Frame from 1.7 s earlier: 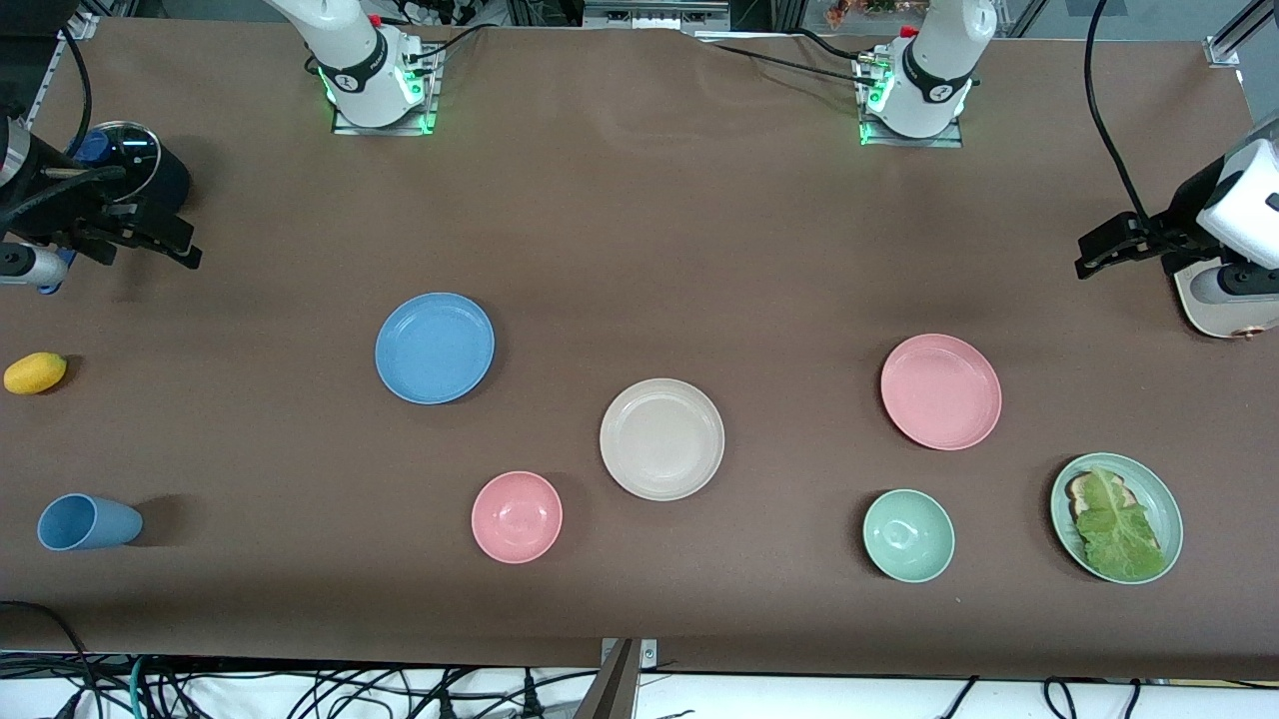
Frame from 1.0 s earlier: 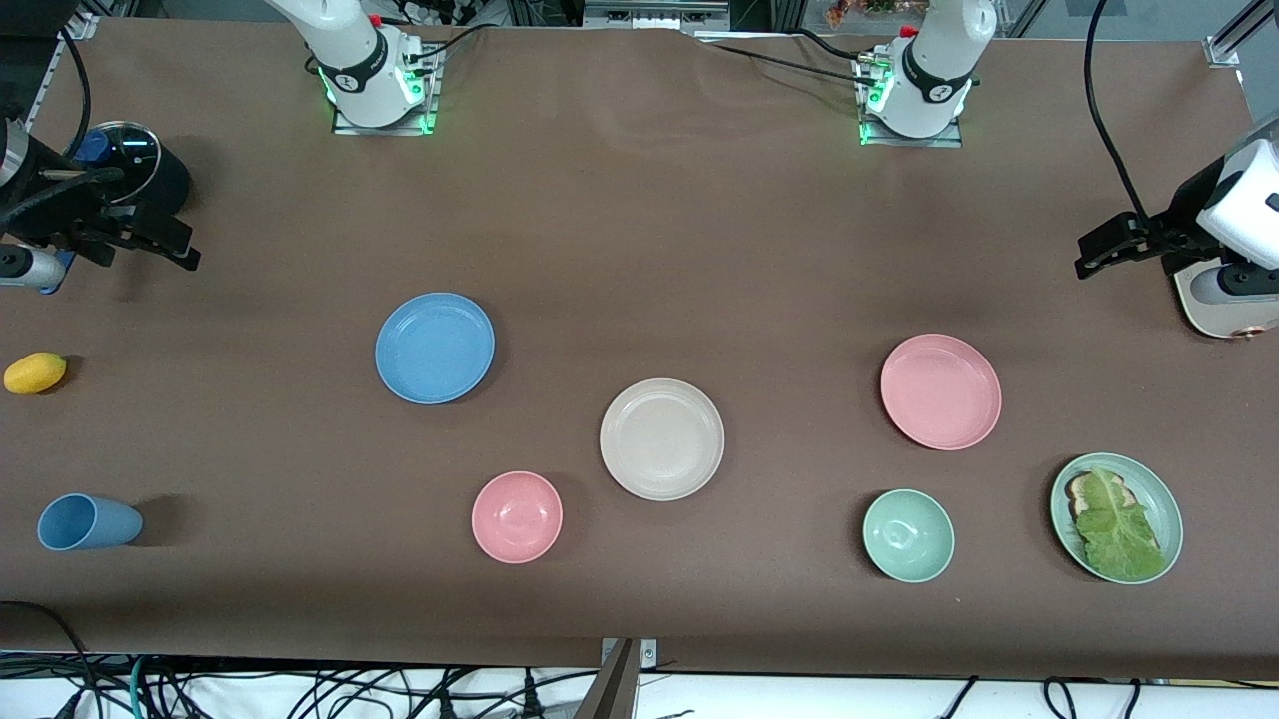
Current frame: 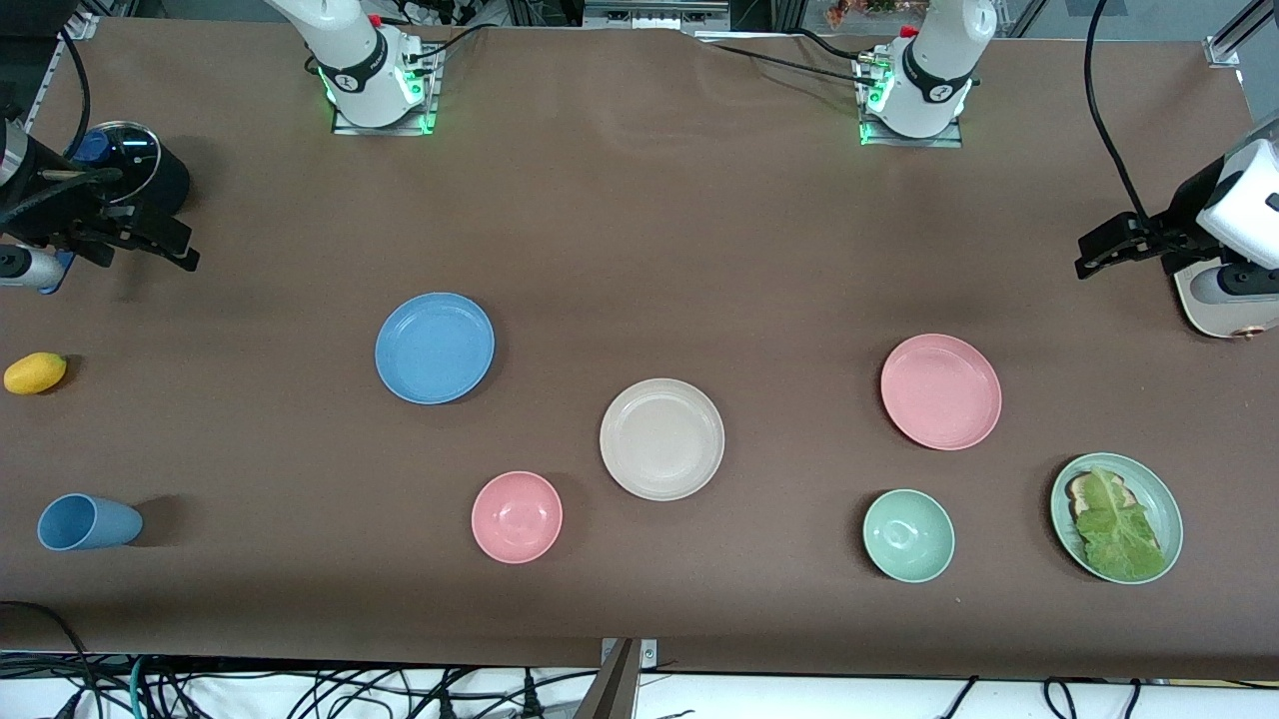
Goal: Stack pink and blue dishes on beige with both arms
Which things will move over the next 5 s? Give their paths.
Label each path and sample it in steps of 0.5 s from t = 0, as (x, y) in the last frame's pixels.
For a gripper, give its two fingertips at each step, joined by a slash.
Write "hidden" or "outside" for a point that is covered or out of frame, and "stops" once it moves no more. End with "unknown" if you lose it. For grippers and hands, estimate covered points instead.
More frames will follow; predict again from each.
robot's left gripper: (1081, 270)/(1161, 266) (1081, 269)/(1160, 265) (1080, 268)/(1159, 264) (1080, 268)/(1159, 264) (1079, 267)/(1158, 263) (1049, 302)/(1120, 296) (1020, 348)/(1081, 340) (993, 378)/(1046, 371) (969, 375)/(1019, 369) (980, 374)/(999, 372) (996, 380)/(1000, 379)
robot's right gripper: (115, 260)/(192, 264) (114, 262)/(191, 265) (113, 263)/(190, 267) (112, 265)/(189, 269) (111, 267)/(188, 270) (118, 275)/(194, 279) (120, 280)/(197, 284) (117, 283)/(194, 287) (124, 299)/(200, 303) (149, 318)/(222, 322) (247, 357)/(313, 357)

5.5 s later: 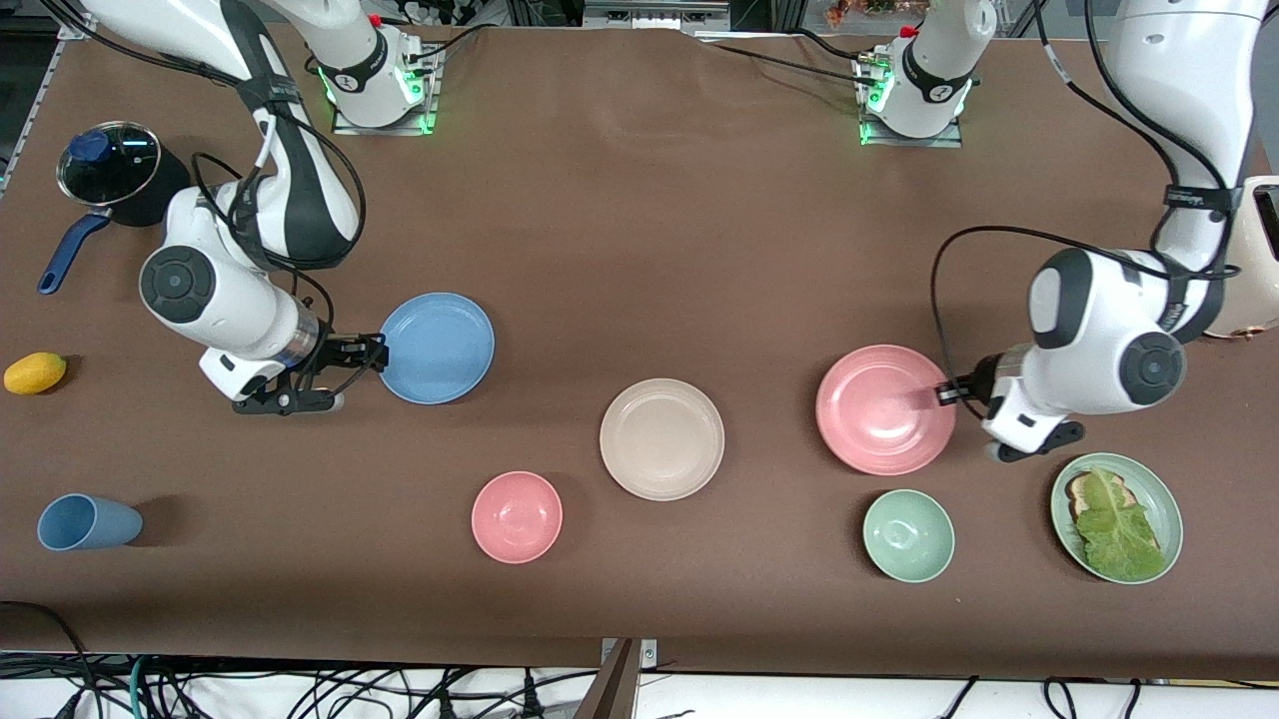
pink plate: (885, 409) (760, 413) (679, 424) (664, 437) (664, 437) (664, 437) (664, 437) (664, 437) (664, 437) hidden hidden
blue plate: (434, 347) (434, 347) (434, 347) (434, 351) (433, 368) (443, 373) (590, 373) (633, 409) (660, 432) stops
robot's left gripper: (939, 389)/(942, 388) (803, 381)/(806, 379) (729, 398)/(731, 397) (723, 418)/(755, 404) (801, 433)/(850, 406) (910, 434)/(960, 410) (995, 427)/(1049, 408) (1053, 366)/(1121, 360) (1081, 312)/(1161, 309) stops
robot's right gripper: (320, 368)/(377, 366) (338, 358)/(392, 356) (348, 359)/(395, 358) (367, 360)/(388, 360) (371, 364)/(373, 364) (357, 373)/(359, 373) (521, 364)/(524, 364) (598, 383)/(600, 384) (595, 420)/(597, 421) (583, 410)/(600, 414) (457, 413)/(516, 428)

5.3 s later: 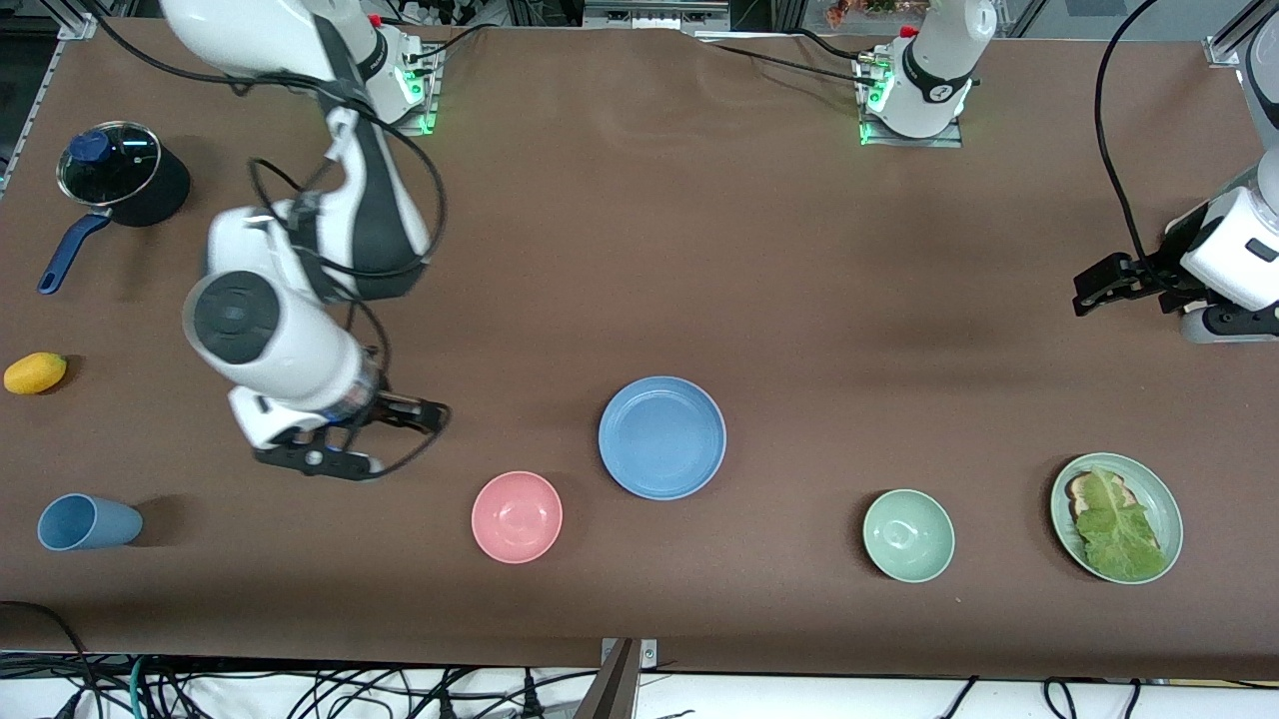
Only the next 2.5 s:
robot's right gripper: (361, 413)/(426, 426) (269, 342)/(340, 351) (207, 310)/(277, 317) (184, 282)/(257, 285) (165, 286)/(240, 290) (154, 286)/(232, 291)

